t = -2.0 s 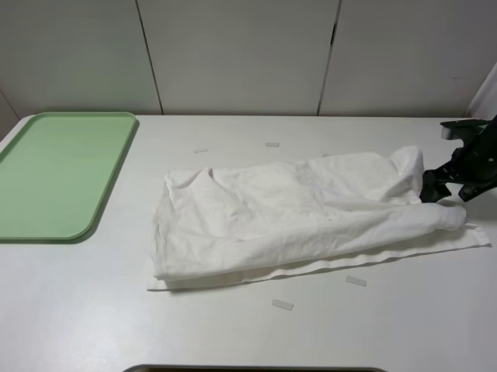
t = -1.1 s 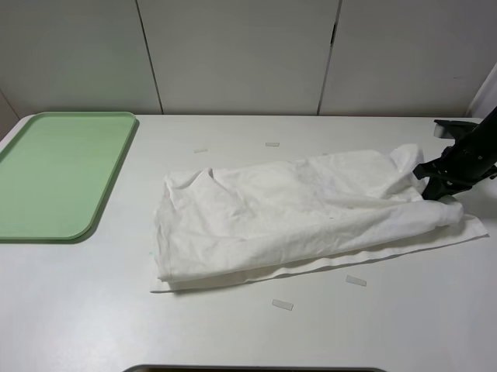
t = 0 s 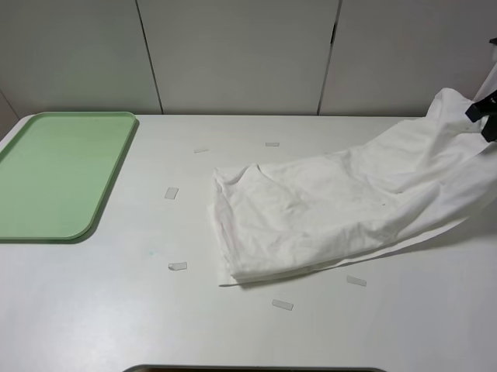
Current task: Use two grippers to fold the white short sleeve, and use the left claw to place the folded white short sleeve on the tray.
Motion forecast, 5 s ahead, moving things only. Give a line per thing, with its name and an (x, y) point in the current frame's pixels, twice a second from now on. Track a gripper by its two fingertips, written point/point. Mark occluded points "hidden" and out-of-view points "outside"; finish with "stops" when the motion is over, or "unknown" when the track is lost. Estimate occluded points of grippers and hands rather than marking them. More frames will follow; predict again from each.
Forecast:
white short-sleeve shirt: (360, 197) (361, 195) (346, 205) (337, 209) (335, 210) (335, 211) (335, 211) (335, 211) (329, 213) (322, 214) (318, 215)
right gripper: (485, 139)/(491, 140) (482, 125)/(487, 127) (438, 159)/(443, 159) (403, 179)/(424, 171) (380, 169)/(434, 146) (391, 143)/(452, 117) (410, 163)/(468, 143) (379, 182)/(432, 165) (352, 206)/(408, 197) (345, 192)/(400, 185) (363, 169)/(422, 159)

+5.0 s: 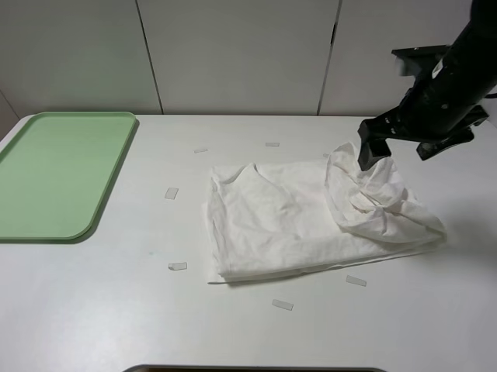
right gripper: (363, 169)/(422, 159) (442, 178)/(494, 170) outside outside outside outside outside outside outside outside outside

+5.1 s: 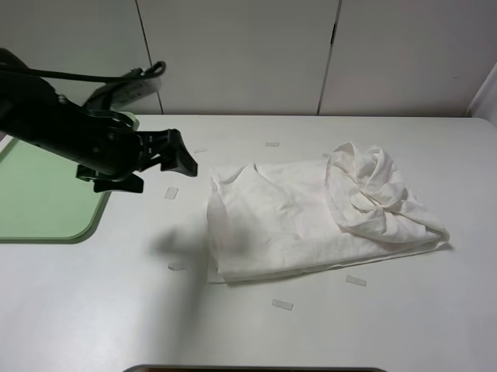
white short-sleeve shirt: (318, 215) (318, 215) (318, 215) (318, 215) (319, 215) (320, 215) (320, 215) (320, 215) (321, 214) (307, 217) (262, 224)
left gripper: (141, 188)/(195, 172) (183, 218)/(238, 203) (190, 220)/(243, 206) (204, 217)/(258, 204) (212, 215)/(264, 205) (219, 212)/(257, 206) (220, 214)/(254, 208) (229, 217)/(249, 214) (236, 215)/(244, 214) (222, 209)/(229, 207) (179, 201)/(186, 200)

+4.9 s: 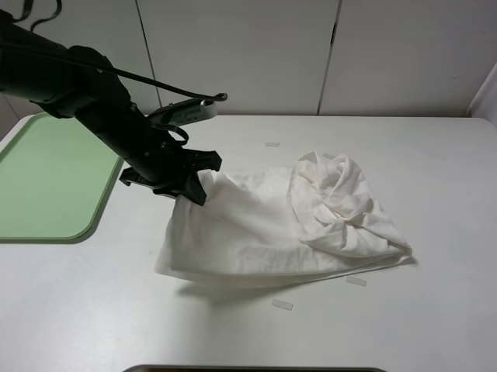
white short-sleeve shirt: (281, 222) (203, 231) (186, 236) (218, 243) (246, 244) (253, 241) (253, 236) stops
left gripper: (196, 204)/(203, 203) (127, 191)/(134, 190) (130, 187)/(137, 187) (195, 195)/(201, 195) (247, 194)/(259, 195) (267, 191)/(302, 196) (244, 180)/(313, 187) (196, 169)/(271, 182) (156, 206)/(225, 212) (159, 234)/(224, 237) (179, 242)/(240, 241)

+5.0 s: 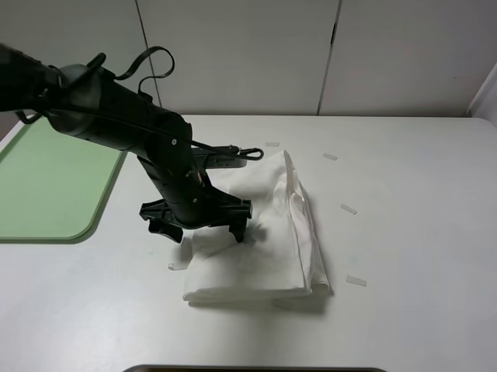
white short-sleeve shirt: (255, 235) (259, 234) (216, 224) (174, 214) (126, 203) (77, 191) (52, 180) (48, 174) (45, 170) stops
left gripper: (179, 242)/(240, 241) (201, 242)/(240, 244) (168, 226)/(195, 227) (135, 210)/(149, 210) (94, 198)/(102, 198) (46, 189)/(54, 188) (17, 181)/(30, 179) (7, 175)/(31, 171) (0, 163)/(29, 156) (0, 129)/(22, 121) (37, 137)/(84, 139)

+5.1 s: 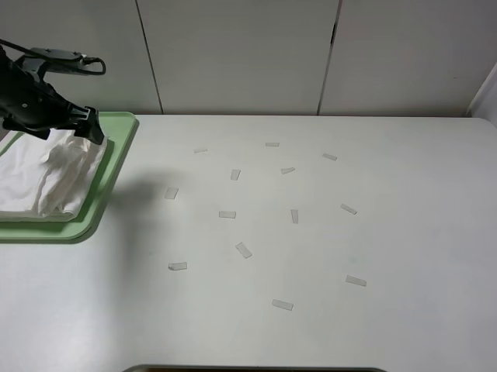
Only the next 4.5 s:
left gripper: (46, 139)/(100, 143) (51, 166)/(104, 168) (61, 176)/(103, 177) (34, 173)/(65, 169) (6, 171)/(27, 162) outside outside outside outside outside

